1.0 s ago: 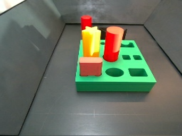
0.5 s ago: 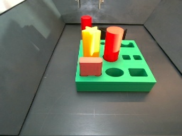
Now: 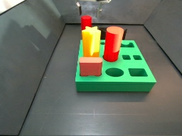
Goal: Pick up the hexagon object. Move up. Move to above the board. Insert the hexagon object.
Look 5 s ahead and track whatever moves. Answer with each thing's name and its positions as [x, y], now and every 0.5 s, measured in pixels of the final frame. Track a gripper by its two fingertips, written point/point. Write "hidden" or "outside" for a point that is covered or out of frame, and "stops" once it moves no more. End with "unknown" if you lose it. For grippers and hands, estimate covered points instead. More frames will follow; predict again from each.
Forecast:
red hexagonal peg: [86, 28] [86, 28] [86, 28] [85, 26] [84, 21] [83, 13] [82, 3] hidden hidden hidden hidden
gripper: [98, 17]/[82, 15] [94, 26]/[81, 23] [90, 26]/[84, 24] [89, 24]/[83, 23] [88, 22]/[82, 20] [88, 12]/[81, 11] outside outside outside outside outside

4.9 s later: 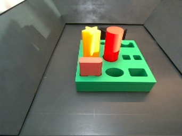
red hexagonal peg: hidden hidden hidden hidden hidden [94, 3] [93, 14] [92, 23] [92, 29] [92, 32] [92, 33]
gripper: outside outside outside outside outside outside [101, 10]/[89, 9] [100, 21]/[89, 21] [98, 26]/[88, 25] [99, 29]/[89, 29] [98, 32]/[88, 31]

